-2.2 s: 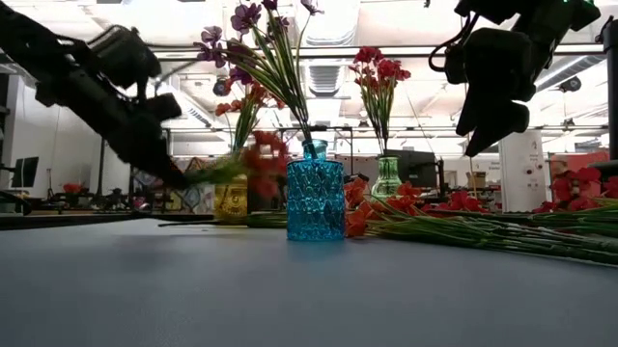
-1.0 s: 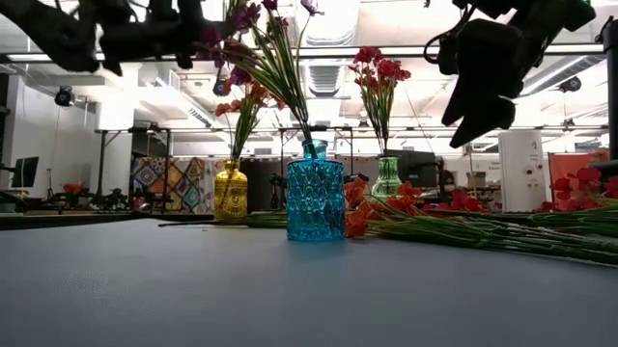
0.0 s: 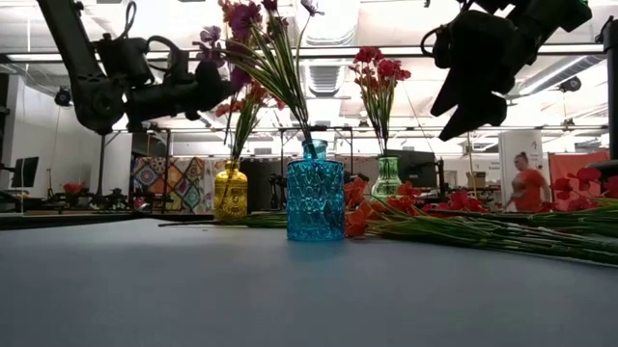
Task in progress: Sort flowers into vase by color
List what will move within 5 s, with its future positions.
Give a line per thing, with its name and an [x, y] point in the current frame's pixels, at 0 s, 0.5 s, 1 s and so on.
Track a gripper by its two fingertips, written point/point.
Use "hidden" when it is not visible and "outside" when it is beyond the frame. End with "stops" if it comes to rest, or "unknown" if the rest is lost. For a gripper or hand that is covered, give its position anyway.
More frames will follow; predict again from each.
orange flower bunch: [239, 60] [244, 73] [248, 85] [250, 95] [247, 102] [237, 109] [216, 114] [212, 120] stops
robot's left gripper: [241, 86]/[241, 86] [243, 87]/[243, 87] [250, 105]/[250, 105] [248, 111]/[248, 111] [247, 113]/[248, 111] [243, 119]/[247, 115] [233, 129]/[241, 123] [221, 141]/[232, 136] [205, 152]/[213, 142] [219, 159]/[221, 144] [220, 165]/[218, 149]
robot's right gripper: [432, 115]/[440, 138] [430, 112]/[438, 136] [429, 112]/[438, 136] [429, 112]/[438, 136] [429, 112]/[438, 136] [430, 112]/[437, 136] [430, 112]/[437, 136] [430, 112]/[437, 136] [430, 112]/[438, 136] [473, 139]/[490, 164] [589, 170]/[604, 192]

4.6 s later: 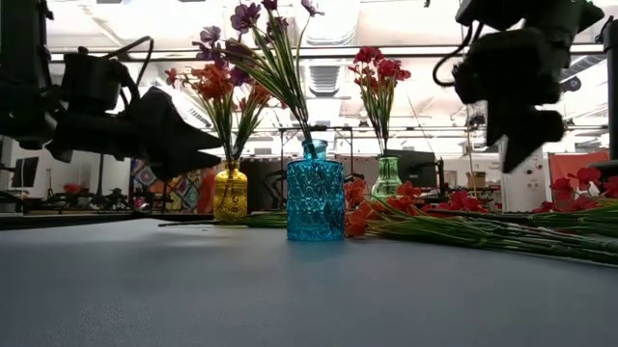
purple flower bunch with long leaves: [565, 229] [565, 229] [565, 229] [565, 229] [565, 229] [565, 229] [567, 230] [566, 151] [565, 72] [567, 66] [568, 59]
robot's left gripper: [220, 160]/[221, 145] [219, 169]/[220, 155] [214, 188]/[210, 171] [216, 208]/[217, 211] [202, 220]/[202, 225] [158, 226]/[148, 217] [163, 175]/[146, 145] [215, 51]/[194, 15] [332, 15]/outside [390, 12]/[399, 3] [402, 49]/[413, 46]
robot's right gripper: [494, 148]/[510, 172] [607, 167]/outside [606, 160]/[613, 184] [570, 175]/[559, 189] [575, 228]/[578, 229] [578, 235]/[579, 233] [581, 234]/[581, 233] [578, 172]/[578, 172] [558, 70]/[558, 71] [565, 68]/[564, 69] [585, 54]/[584, 55]

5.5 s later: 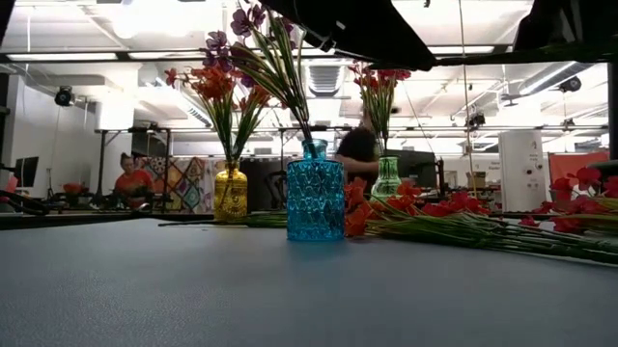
purple flower bunch with long leaves: [570, 53] [571, 52] [573, 50] [562, 37] hidden hidden hidden hidden hidden hidden hidden
robot's left gripper: [415, 62]/[425, 62] [413, 72]/[414, 72] [414, 70]/[414, 71] [418, 59]/[418, 59] outside outside outside outside outside outside outside
robot's right gripper: [594, 50]/[594, 51] [593, 50]/[593, 51] [605, 48]/[593, 64] outside outside outside outside outside outside outside outside

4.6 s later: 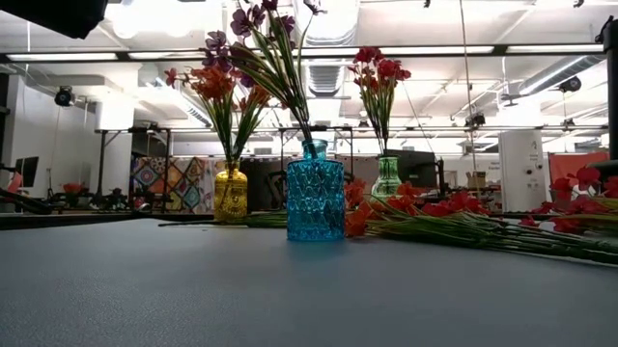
purple flower bunch with long leaves: hidden hidden [440, 5] [446, 9] [427, 11] [395, 11] [379, 14] [360, 17] [347, 26] [340, 37] [339, 41]
robot's left gripper: outside outside outside outside outside [203, 32]/[192, 29] [213, 59]/[211, 65] stops
robot's right gripper: outside outside outside outside outside outside outside outside [333, 19]/[334, 20] [328, 33]/[329, 35] [327, 39]/[328, 40]

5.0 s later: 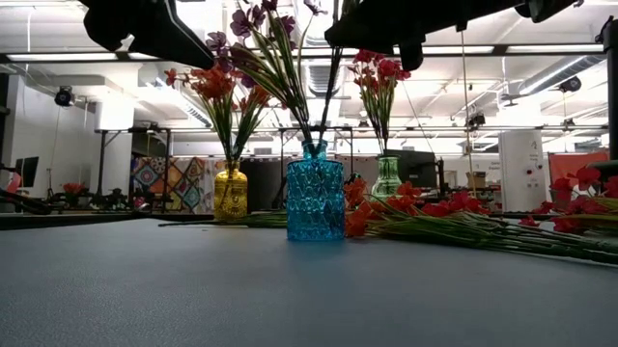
purple flower bunch with long leaves: [339, 41] [341, 46] [342, 57] [343, 66] [346, 70] stops
red flower bunch: [591, 204] [591, 204] [591, 204] [591, 204] [591, 204] [591, 204] [591, 204] [591, 204] [591, 204] [584, 210] [560, 178]
robot's left gripper: [211, 58]/[211, 66] [211, 58]/[211, 66] [211, 58]/[212, 66] [211, 58]/[212, 65] [212, 56]/[212, 63] [210, 18]/[214, 11] [174, 43]/[165, 21] [178, 43]/[171, 25] stops
robot's right gripper: [327, 39]/[328, 40] [324, 39]/[331, 48] [326, 51]/[338, 66] [339, 63]/[353, 82] [388, 74]/[398, 96] [469, 115]/[481, 136] [584, 168]/[605, 180] outside outside outside outside

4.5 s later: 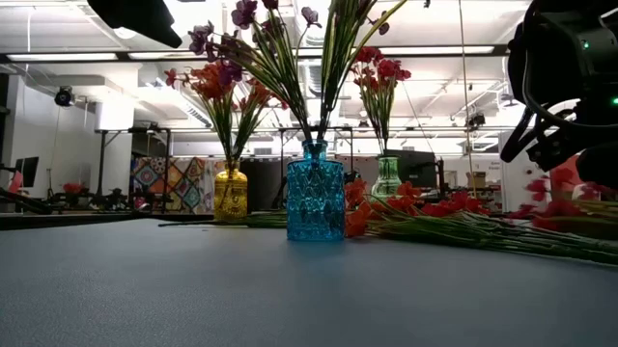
red flower bunch: [584, 210] [560, 178] [536, 146] [475, 81] [419, 43] [403, 46] [400, 56] [396, 66] [396, 75] [394, 92] [393, 104]
robot's right gripper: outside outside [612, 176]/[614, 176] [474, 99]/[477, 100] [407, 32]/[409, 33] [397, 31]/[399, 32] [398, 39]/[400, 40] [391, 63]/[393, 64] [389, 76]/[391, 76] [389, 83]/[395, 84] [393, 102]/[408, 104]

